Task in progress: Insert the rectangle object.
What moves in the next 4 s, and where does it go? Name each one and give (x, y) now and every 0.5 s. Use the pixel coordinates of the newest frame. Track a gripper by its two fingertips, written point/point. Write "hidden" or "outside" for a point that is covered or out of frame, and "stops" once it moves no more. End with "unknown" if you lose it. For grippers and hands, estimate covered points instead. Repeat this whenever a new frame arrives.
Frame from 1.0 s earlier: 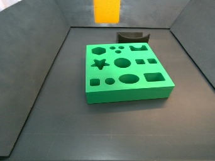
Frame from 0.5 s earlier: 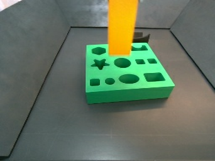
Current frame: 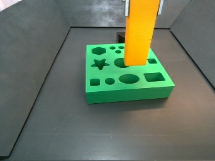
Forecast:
orange rectangular block: (140, 30) (152, 34) (162, 33) (168, 35) (170, 46) (163, 48) (163, 55) (158, 60) (151, 61)
green shape-sorter board: (127, 72) (127, 72) (127, 72) (127, 72) (127, 72) (127, 72) (128, 73) (124, 72) (119, 72)
gripper: (152, 15)/(133, 16) (164, 20)/(144, 21) (177, 25)/(158, 27) (180, 24)/(162, 26) (181, 38)/(164, 39) (173, 40)/(157, 42) (175, 48)/(160, 50) (170, 55)/(155, 56) (155, 56)/(140, 56)

